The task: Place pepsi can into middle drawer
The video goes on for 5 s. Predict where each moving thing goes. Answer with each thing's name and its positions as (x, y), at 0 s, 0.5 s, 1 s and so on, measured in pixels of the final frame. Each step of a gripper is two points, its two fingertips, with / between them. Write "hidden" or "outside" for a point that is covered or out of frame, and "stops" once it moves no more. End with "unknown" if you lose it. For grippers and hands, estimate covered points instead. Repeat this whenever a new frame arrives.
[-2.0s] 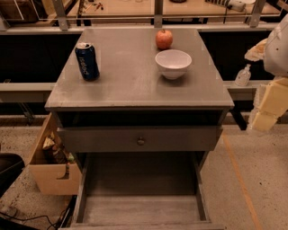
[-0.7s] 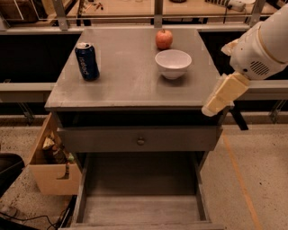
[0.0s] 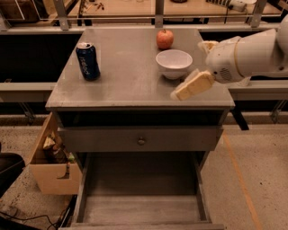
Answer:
robot gripper with yellow fingers: (173, 96)/(199, 44) (158, 84)/(189, 35) (142, 71)/(174, 28) (120, 56)/(154, 19) (103, 53)/(136, 20) (89, 55)/(121, 24) (77, 60)/(108, 33) (72, 63)/(101, 40) (71, 62)/(91, 45) (71, 61)/(87, 47) (72, 58)/(87, 45)

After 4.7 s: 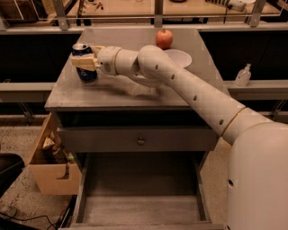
blue pepsi can: (84, 62) (86, 60) (88, 57) (99, 63) (108, 78) (117, 107) (127, 134) (130, 149) (129, 157) (128, 166) (125, 175)
robot gripper with yellow fingers: (71, 60)/(86, 47) (73, 57)/(88, 44) (75, 55)/(91, 42) (85, 62)/(101, 45) (93, 80)/(111, 59) (102, 110)/(120, 88) (112, 137)/(130, 116) (116, 152)/(133, 132) (116, 160)/(132, 141) (116, 170)/(130, 150) (114, 181)/(124, 160)

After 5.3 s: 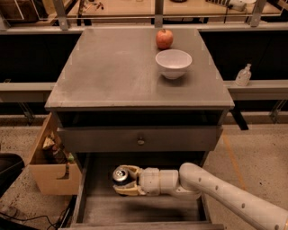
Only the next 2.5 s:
blue pepsi can: (123, 182) (120, 185) (120, 190) stops
robot gripper with yellow fingers: (113, 188)/(121, 167) (111, 190)/(119, 171) (110, 194)/(119, 176) (111, 194)/(120, 176) stops

